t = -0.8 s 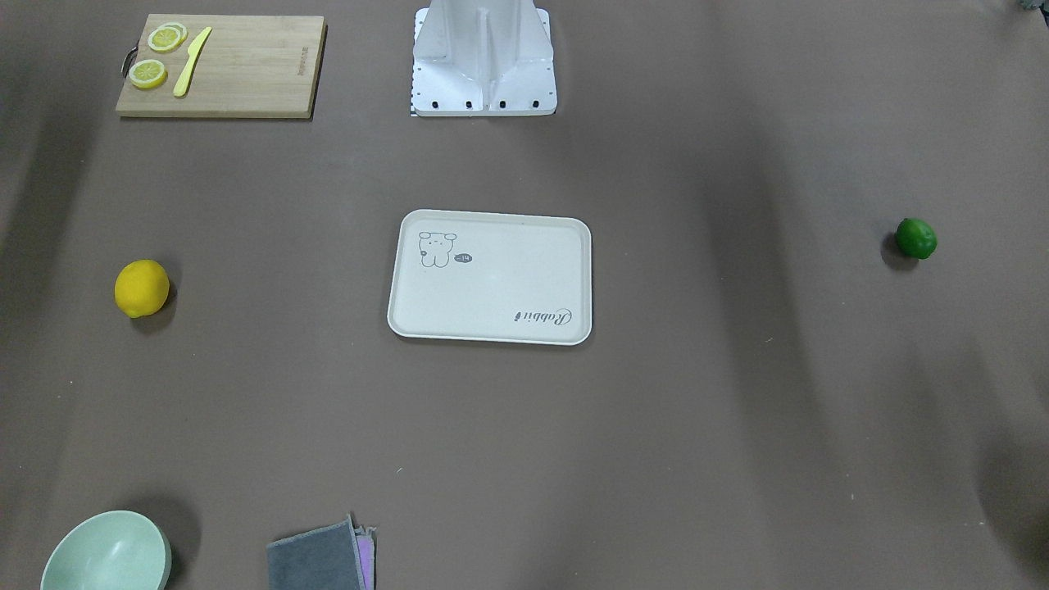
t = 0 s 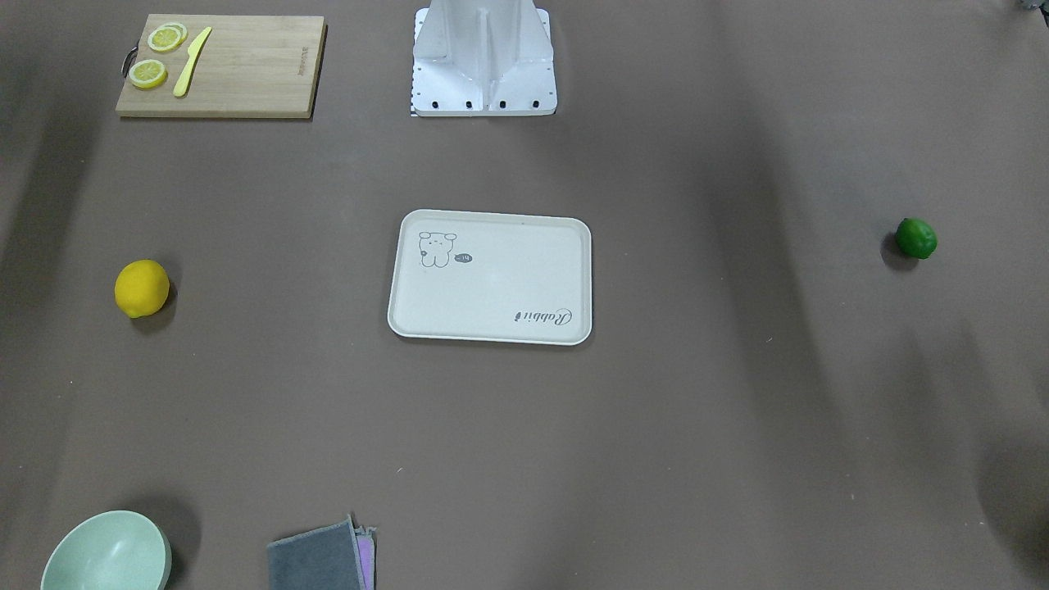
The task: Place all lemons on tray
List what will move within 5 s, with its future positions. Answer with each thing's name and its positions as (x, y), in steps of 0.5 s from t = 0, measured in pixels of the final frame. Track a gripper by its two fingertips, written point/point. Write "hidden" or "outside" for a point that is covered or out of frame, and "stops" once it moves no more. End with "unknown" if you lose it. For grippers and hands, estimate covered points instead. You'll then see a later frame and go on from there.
yellow lemon: (141, 288) (141, 288) (141, 288) (141, 288) (141, 288) (141, 288) (141, 288) (151, 292) (179, 303) (227, 306) (304, 297)
green lime: (916, 238) (916, 238) (916, 238) (916, 238) (916, 238) (910, 231) (902, 223) (884, 220) (845, 225) (807, 227) (771, 226)
robot's left gripper: outside outside/(1006, 221) (991, 222)/(945, 232) (967, 224)/(921, 233) (951, 233)/(908, 243) (933, 238)/(899, 246) (916, 237)/(893, 241) (901, 216)/(879, 220) (870, 218)/(846, 223) (814, 235)/(784, 242) (770, 234)/(737, 243)
robot's right gripper: outside outside outside (32, 263)/outside (126, 292)/(67, 295) (167, 294)/(110, 296) (184, 292)/(127, 294) (162, 285)/(123, 285) (164, 293)/(124, 292) (307, 307)/(264, 309) (444, 302)/(401, 306)

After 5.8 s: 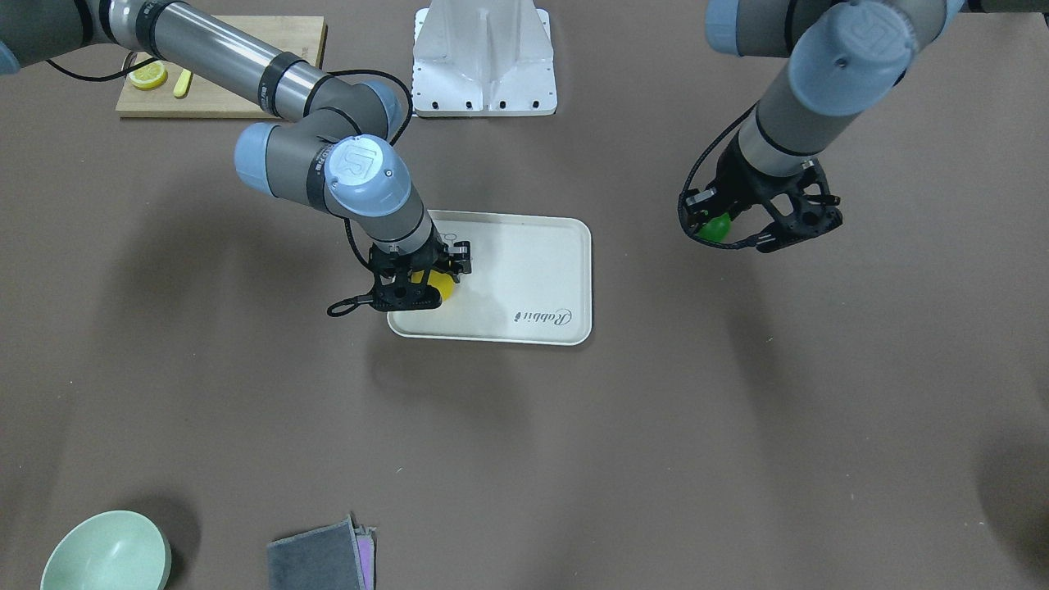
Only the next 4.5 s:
green lime: (711, 223) (644, 245) (579, 266) (565, 275) (550, 284) stops
robot's left gripper: (724, 218)/(692, 228) (649, 239)/(619, 250) (592, 262)/(564, 276) (563, 273)/(536, 286) (585, 262)/(536, 285) (730, 264)/(674, 284) (929, 255)/(871, 268) (1038, 230)/(985, 237) outside outside
robot's right gripper: (456, 277)/(417, 280) (467, 267)/(412, 269) (359, 313)/(301, 308) (76, 347)/(9, 342) outside outside outside outside stops

